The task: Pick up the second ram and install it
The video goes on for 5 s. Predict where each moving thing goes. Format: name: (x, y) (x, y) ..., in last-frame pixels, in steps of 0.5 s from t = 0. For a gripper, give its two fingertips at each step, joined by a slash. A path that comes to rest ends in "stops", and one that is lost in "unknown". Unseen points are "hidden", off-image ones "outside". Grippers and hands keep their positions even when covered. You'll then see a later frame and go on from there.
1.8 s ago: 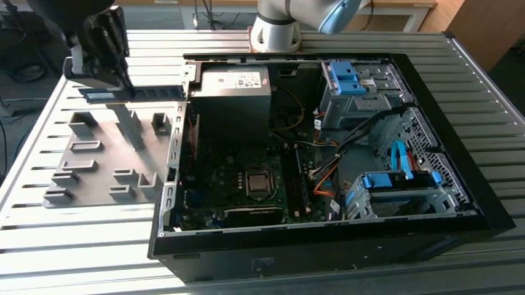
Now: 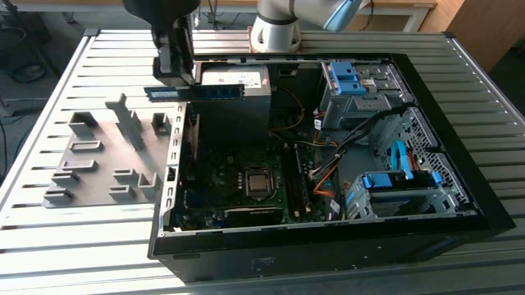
blue RAM stick: (195, 93) (214, 93) (231, 92) (248, 92) (255, 92) (263, 93) (271, 94) (278, 94) stops
gripper: (188, 96)/(188, 99) (205, 96)/(205, 98) (221, 96)/(221, 98) (237, 96)/(237, 98) (252, 95)/(252, 98) (257, 96)/(257, 98) (261, 97)/(261, 99) (271, 97)/(271, 99) stops

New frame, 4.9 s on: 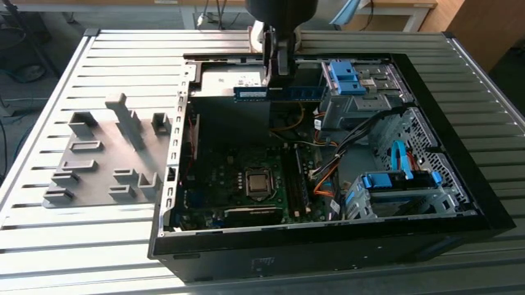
blue RAM stick: (280, 94) (280, 94) (281, 95) (281, 96) (281, 97) (282, 98) (282, 100) (282, 101) (282, 103) (282, 105) (285, 107)

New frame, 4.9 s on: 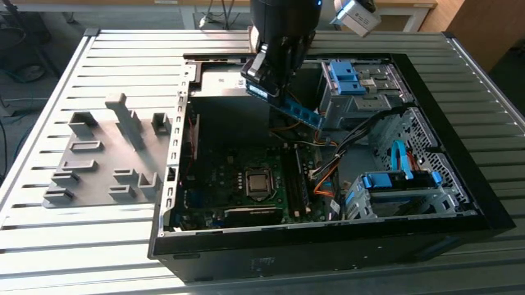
blue RAM stick: (284, 107) (290, 108) (294, 108) (294, 109) (294, 111) (294, 113) (294, 115) (293, 116) (292, 119) stops
gripper: (275, 103)/(274, 105) (282, 104)/(280, 106) (287, 105)/(285, 106) (287, 106)/(285, 107) (287, 107)/(285, 108) (287, 107)/(285, 109) (287, 108)/(285, 109) stops

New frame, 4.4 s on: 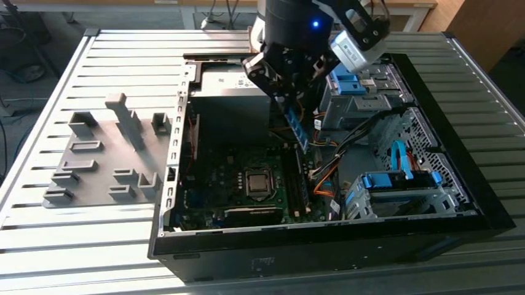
blue RAM stick: (292, 121) (293, 123) (294, 124) (295, 126) (296, 128) (295, 130) (295, 134) (296, 138) (296, 141) stops
gripper: (287, 111)/(284, 112) (287, 112)/(284, 113) (289, 113)/(287, 114) (290, 114)/(288, 114) (293, 115)/(290, 115) (293, 119)/(290, 119) (293, 122)/(290, 122) (294, 125)/(291, 125) (294, 129)/(291, 129) stops

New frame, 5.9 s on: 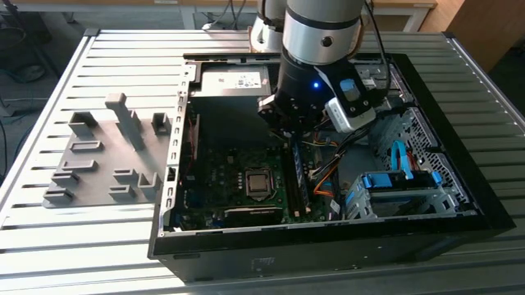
blue RAM stick: (297, 156) (298, 162) (299, 166) (299, 170) (298, 172) (297, 174) (297, 176) (296, 178) stops
gripper: (295, 144)/(292, 144) (295, 150)/(293, 150) (296, 153)/(293, 153) (295, 156)/(293, 156) (295, 159)/(292, 159) (295, 162)/(293, 162) (294, 165)/(292, 165) (294, 168)/(291, 168) stops

